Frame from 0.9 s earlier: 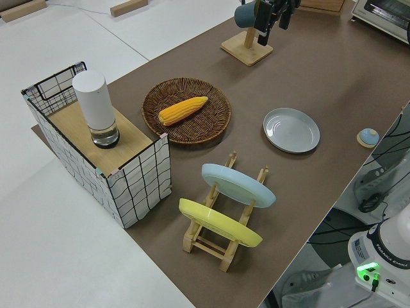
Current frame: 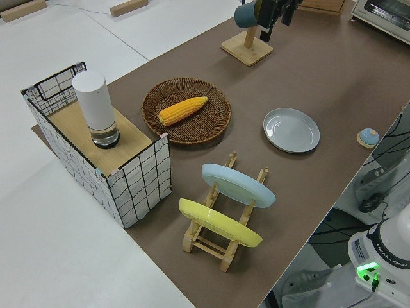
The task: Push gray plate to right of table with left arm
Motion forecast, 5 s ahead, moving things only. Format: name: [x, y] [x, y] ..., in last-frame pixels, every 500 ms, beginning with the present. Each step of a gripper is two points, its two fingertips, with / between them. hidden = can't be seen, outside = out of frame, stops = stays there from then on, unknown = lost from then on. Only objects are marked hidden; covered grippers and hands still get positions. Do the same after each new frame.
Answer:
black robot gripper: [265, 40]/[285, 24] [265, 49]/[286, 32] [266, 57]/[286, 39] [265, 80]/[283, 62] [263, 105]/[280, 88] [265, 124]/[282, 106] [270, 140]/[285, 121] [272, 149]/[287, 131] [272, 153]/[287, 136] [273, 155]/[285, 141] [276, 155]/[283, 146]

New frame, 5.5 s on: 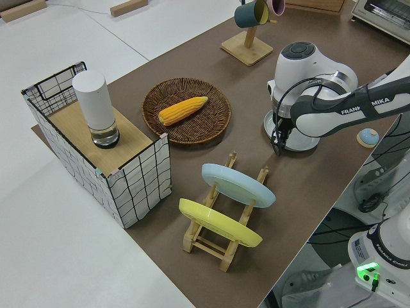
gray plate: [292, 129] [304, 116] [314, 105] [322, 97] [326, 92] [330, 86] [333, 83] stops
black robot gripper: [278, 155]/[281, 150] [294, 136]/[297, 133] [307, 124]/[309, 121] [318, 115]/[320, 113] [322, 110]/[324, 107] [327, 105]/[329, 102] [330, 103]/[332, 100] [330, 104]/[333, 101] [331, 105]/[334, 102] [316, 101]/[322, 95] [291, 94]/[303, 83]

